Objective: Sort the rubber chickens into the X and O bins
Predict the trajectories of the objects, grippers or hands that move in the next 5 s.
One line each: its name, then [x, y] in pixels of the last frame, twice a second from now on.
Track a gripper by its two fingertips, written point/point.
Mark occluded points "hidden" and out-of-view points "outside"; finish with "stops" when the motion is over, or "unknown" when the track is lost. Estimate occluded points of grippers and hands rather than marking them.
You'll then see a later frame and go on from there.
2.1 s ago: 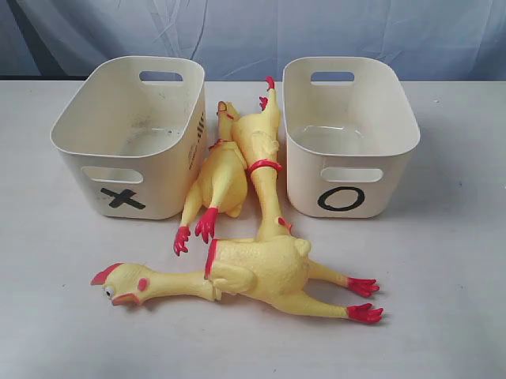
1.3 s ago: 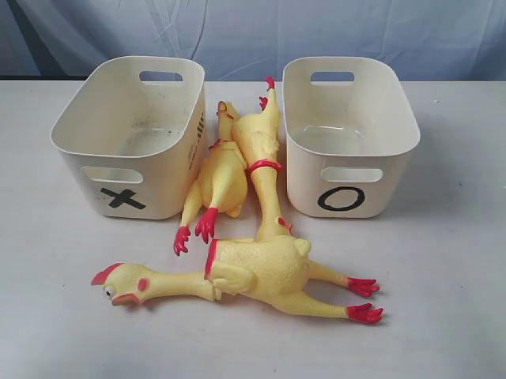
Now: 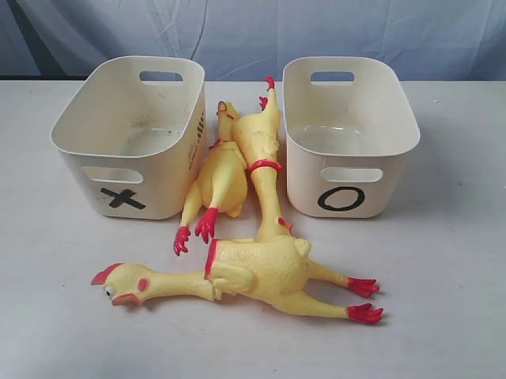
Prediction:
headless rubber chicken body: [277, 276] [277, 276] [277, 276] [277, 276] [277, 276] [285, 278] [292, 264] [218, 150] [144, 35] [147, 100] [138, 105]
rubber chicken head with white tube: [162, 286] [162, 286] [162, 286] [162, 286] [164, 286] [181, 286] [206, 291] [203, 291] stops
robot's right gripper: outside outside [390, 143]/[425, 117] [281, 255]/[305, 206] [271, 305]/[271, 239] [280, 309]/[275, 251] [314, 310]/[304, 261] [79, 21]/outside outside [65, 30]/outside [194, 278]/[225, 246]

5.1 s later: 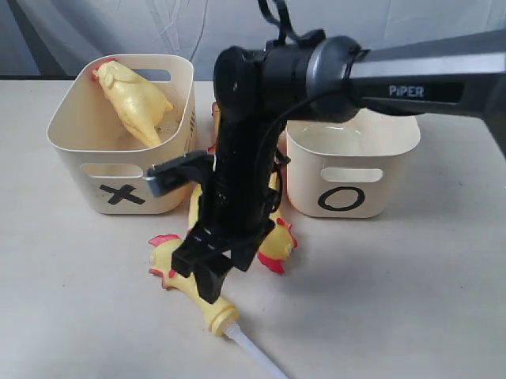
rubber chicken head with white tube: [199, 292] [163, 334] hidden hidden [116, 20] [173, 72] [172, 79] stops
small rubber chicken: [220, 175] [222, 175] [222, 175] [222, 175] [222, 175] [222, 175] [222, 175] [222, 175] [223, 175] [245, 110] [271, 28]
robot's right gripper: [202, 296]/[234, 265] outside [103, 292]/[109, 276] outside outside outside [188, 121]/[225, 91] [209, 190]/[239, 161] [225, 204]/[250, 175] [228, 178]/[248, 157] [265, 23]/outside

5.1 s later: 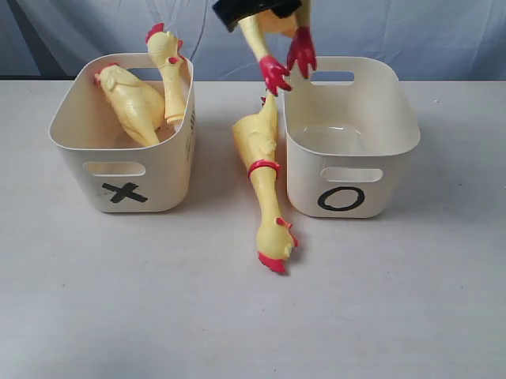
headless rubber chicken body: [134, 108] [134, 108] [134, 108] [134, 108] [134, 108] [134, 108] [134, 108] [134, 108] [134, 109] [142, 101] [143, 106]
rubber chicken head with white tube: [172, 79] [172, 79] [172, 79] [172, 79] [172, 79] [172, 79] [172, 79] [172, 79] [169, 84] [179, 85] [178, 89]
small rubber chicken: [277, 12] [349, 47] [365, 77] [354, 108] [352, 114] [352, 114] [352, 114] [352, 114] [352, 114] [358, 114] [368, 113]
large rubber chicken with red collar: [264, 172] [264, 172] [264, 172] [264, 172] [264, 172] [264, 172] [264, 172] [264, 172] [264, 171] [273, 169] [286, 166]
cream bin marked X: [127, 133] [127, 133] [127, 133] [127, 133] [127, 133] [127, 133] [127, 133] [127, 133] [132, 133] [142, 123] [151, 126]
cream bin marked O: [347, 137] [347, 137] [347, 137] [345, 135] [345, 135] [345, 135] [345, 135] [345, 135] [345, 135] [352, 135] [364, 134]
robot's right gripper: [283, 10]/outside [360, 56]/[386, 42] [372, 95]/[401, 86] [355, 89]/[384, 81] [235, 129]/[255, 115] [169, 93]/[208, 68] [230, 105]/[251, 70] [225, 154]/[245, 122] [226, 136]/[251, 100] [255, 168]/[276, 134] [257, 163]/[277, 133]

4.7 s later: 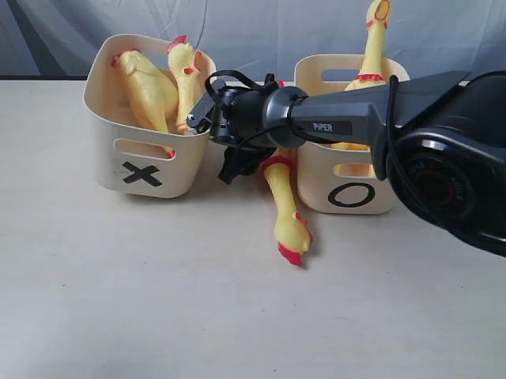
headless rubber chicken body: [148, 96] [140, 114] stops
rubber chicken head with white tube: [186, 84] [173, 92] stops
small rubber chicken: [362, 113] [372, 113] stops
large rubber chicken with red collar: [278, 168] [291, 164] [317, 128] [344, 92] [370, 55] [364, 64] [357, 72] [353, 77] stops
cream bin marked X: [148, 117] [153, 132] stops
cream bin marked O: [357, 134] [368, 134] [369, 136] [370, 137] [371, 139] stops
robot's right gripper: [256, 168]/[277, 138] [262, 147]/[281, 124] [229, 20]/outside outside [351, 14]/outside [329, 14]/outside outside outside outside outside outside

